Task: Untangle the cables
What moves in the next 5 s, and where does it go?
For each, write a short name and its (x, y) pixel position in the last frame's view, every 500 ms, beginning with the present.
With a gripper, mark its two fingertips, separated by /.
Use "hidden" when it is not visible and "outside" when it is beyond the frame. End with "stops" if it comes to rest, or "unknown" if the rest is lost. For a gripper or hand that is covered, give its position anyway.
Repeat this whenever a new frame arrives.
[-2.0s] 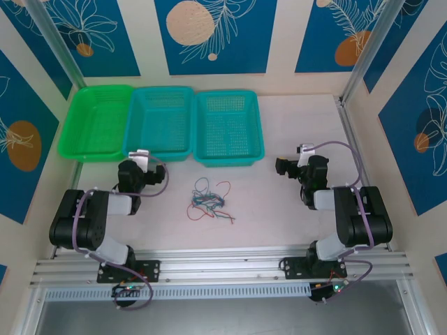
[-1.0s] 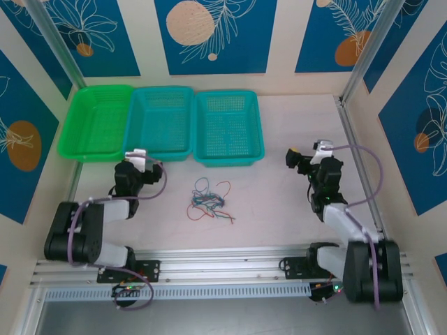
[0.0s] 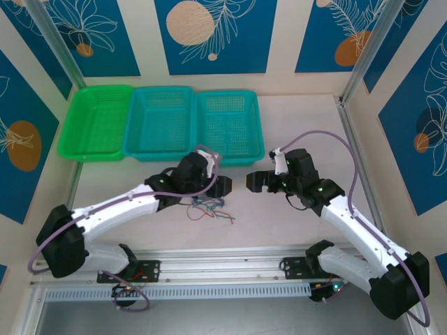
orange cable: (212, 204) (217, 201) (217, 190) (214, 175) (216, 171) (223, 176) (234, 177) (232, 179) (221, 184) (213, 190) (214, 195)
red cable: (211, 206) (217, 202) (221, 195) (223, 186) (239, 182) (245, 183) (250, 182) (245, 188) (236, 192) (230, 195) (237, 199)
blue cable: (207, 198) (215, 196) (220, 192) (222, 186) (237, 183) (243, 186) (248, 188) (244, 194) (234, 197) (230, 199) (236, 202)
green cable: (210, 201) (218, 198) (222, 192) (224, 184) (240, 180) (245, 182) (250, 184) (246, 191) (237, 194) (232, 196) (238, 202)
robot's left gripper: (220, 182)/(231, 184) (232, 185)/(232, 185) (230, 172)/(230, 172) (214, 161)/(214, 161) (181, 166)/(181, 166) (194, 174)/(203, 181) (181, 156)/(195, 174) (195, 158)/(208, 179) (210, 175)/(219, 196) (214, 176)/(215, 176) (211, 178)/(211, 178)
robot's right gripper: (248, 178)/(269, 176) (249, 185)/(269, 181) (219, 204)/(231, 184) (215, 183)/(216, 181) (243, 181)/(244, 180) (241, 183)/(243, 182) (247, 183)/(249, 182) (244, 192)/(246, 191) (232, 196)/(234, 195) (231, 192)/(234, 190) (249, 206)/(258, 205)

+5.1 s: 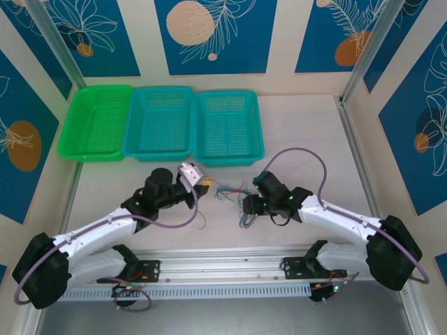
orange cable: (214, 195) (211, 197) (209, 197) (207, 197) (198, 196) (197, 196) (201, 198) (194, 197) (177, 191) (165, 179) (174, 171)
red cable: (239, 200) (232, 200) (231, 200) (233, 200) (237, 200) (239, 195) (235, 195) (237, 196) (248, 197) (269, 198) (266, 197)
blue cable: (237, 202) (233, 202) (233, 202) (232, 203) (231, 203) (238, 200) (236, 200) (237, 201) (246, 202) (265, 202) (263, 201)
green cable: (240, 203) (235, 203) (235, 203) (235, 203) (235, 204) (242, 200) (238, 199) (239, 200) (248, 202) (267, 202) (265, 201)
robot's left gripper: (211, 182)/(211, 182) (206, 184)/(206, 184) (204, 186)/(205, 186) (205, 187)/(205, 187) (184, 181)/(184, 181) (186, 189)/(186, 189) (193, 194)/(193, 194) (186, 188)/(186, 188) (149, 180)/(149, 180) (160, 172)/(160, 172) (162, 133)/(162, 133)
robot's right gripper: (247, 205)/(260, 204) (235, 187)/(247, 185) (232, 193)/(241, 192) (230, 193)/(239, 190) (270, 194)/(270, 194) (277, 191)/(279, 192) (232, 185)/(246, 181) (238, 199)/(247, 196) (261, 199)/(265, 200) (276, 202)/(279, 203) (273, 199)/(276, 199)

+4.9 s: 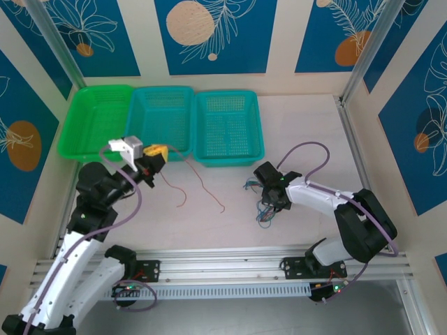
orange cable: (182, 177) (145, 150) (108, 123) (103, 141) stops
red cable: (266, 198) (266, 196) (266, 195) (265, 195) (247, 200) (230, 201) (228, 196) (226, 191) (224, 191) (223, 194) (221, 195)
blue cable: (263, 201) (263, 200) (263, 199) (262, 200) (241, 204) (230, 207) (233, 204) (235, 201) (235, 200) (235, 203) (238, 203)
green cable: (265, 201) (265, 200) (265, 199) (264, 200) (244, 204) (233, 207) (236, 204) (238, 201) stops
robot's left gripper: (167, 147)/(167, 147) (124, 84)/(125, 84) (88, 100)/(93, 98) (87, 105)/(101, 96) (195, 148)/(206, 155) (221, 184)/(229, 195) (222, 181)/(222, 181) (190, 172)/(190, 172) (197, 178)/(197, 178) (195, 185)/(195, 185) (194, 185)/(194, 185)
robot's right gripper: (273, 199)/(276, 200) (272, 196)/(275, 197) (273, 195)/(276, 195) (272, 196)/(275, 196) (248, 199)/(251, 199) (233, 201)/(234, 201) (237, 201)/(239, 201) (241, 194)/(248, 195) (240, 201)/(256, 199) (209, 190)/(219, 186) (203, 201)/(215, 197)

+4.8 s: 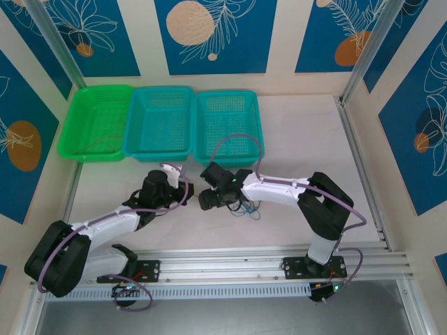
red cable: (222, 195) (219, 195) (216, 195) (214, 198) (213, 202) (211, 202) (200, 200) (196, 197) (198, 196) (199, 197) (202, 202)
blue cable: (235, 203) (242, 202) (248, 201) (248, 204) (246, 210) (243, 211) (232, 206) (225, 203) (227, 202) (230, 201) (230, 212)
green cable: (239, 203) (244, 201) (249, 198) (250, 201) (249, 207) (246, 208) (236, 204) (231, 201) (232, 200) (234, 200) (235, 210)
robot's left gripper: (195, 186)/(195, 186) (192, 184)/(192, 184) (178, 189)/(178, 189) (180, 193)/(180, 193) (179, 191)/(179, 191) (177, 191)/(177, 191) (161, 191)/(161, 191) (153, 189)/(153, 189) (166, 188)/(166, 188) stops
robot's right gripper: (205, 203)/(219, 198) (213, 200)/(213, 200) (242, 196)/(242, 196) (244, 209)/(250, 210) (220, 197)/(228, 193) (217, 202)/(226, 195) (232, 198)/(236, 196) (248, 200)/(255, 198) (222, 188)/(234, 183) (222, 188)/(228, 186) (225, 200)/(234, 196)

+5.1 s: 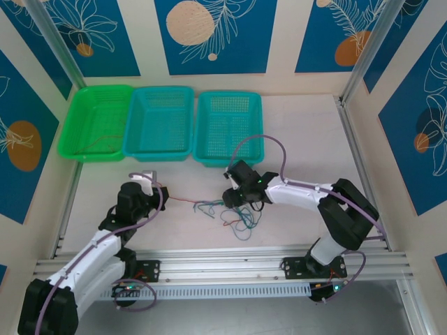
red cable: (203, 203) (203, 203) (201, 204) (200, 205) (199, 203) (200, 198) (196, 200) (195, 205) (195, 208) (194, 207) (193, 203)
blue cable: (230, 215) (231, 215) (229, 216) (227, 217) (230, 216) (240, 208) (240, 208) (233, 214) (228, 218) (226, 219) (225, 216)
green cable: (235, 212) (236, 212) (234, 213) (232, 215) (235, 213) (245, 206) (244, 207) (243, 215) (244, 219) stops
robot's left gripper: (166, 188)/(166, 188) (167, 188)/(167, 188) (167, 188)/(167, 188) (167, 187)/(167, 187) (167, 187)/(167, 187) (160, 192)/(160, 192) (142, 193)/(142, 193) (154, 189)/(154, 189) (156, 188)/(156, 188) (153, 187)/(153, 187) (153, 184)/(153, 184)
robot's right gripper: (228, 199)/(237, 195) (235, 204)/(243, 201) (234, 207)/(242, 205) (229, 211)/(237, 208) (228, 211)/(234, 209) (238, 202)/(239, 202) (293, 207)/(293, 207) (243, 198)/(258, 198) (229, 221)/(243, 214) (228, 222)/(243, 214) (235, 216)/(236, 216)

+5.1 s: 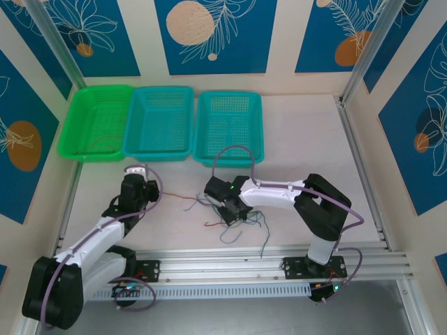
red cable: (193, 202) (192, 197) (191, 192) (190, 189) (191, 189) (191, 188) (181, 183) (164, 176) (147, 169) (148, 149) (155, 125)
blue cable: (225, 216) (224, 211) (224, 207) (224, 204) (227, 203) (229, 203) (237, 201) (248, 199) (259, 197) (256, 195) (250, 193)
green cable: (241, 218) (241, 212) (240, 205) (241, 202) (242, 201) (246, 204) (254, 206) (264, 206) (273, 207) (271, 206) (265, 205)
robot's left gripper: (152, 182)/(152, 182) (140, 169)/(140, 169) (141, 168)/(141, 168) (156, 168)/(156, 168) (159, 169)/(159, 169) (158, 168)/(158, 168) (149, 174)/(149, 174) (133, 172)/(133, 172) (99, 167)/(99, 167) (98, 144)/(98, 144) (90, 100)/(90, 100)
robot's right gripper: (235, 215)/(236, 215) (251, 188)/(252, 187) (258, 193)/(263, 190) (231, 212)/(240, 188) (232, 211)/(236, 189) (234, 208)/(235, 201) (237, 196)/(237, 196) (244, 199)/(244, 198) (261, 195)/(262, 194) (269, 202)/(269, 201) (255, 193)/(256, 193)

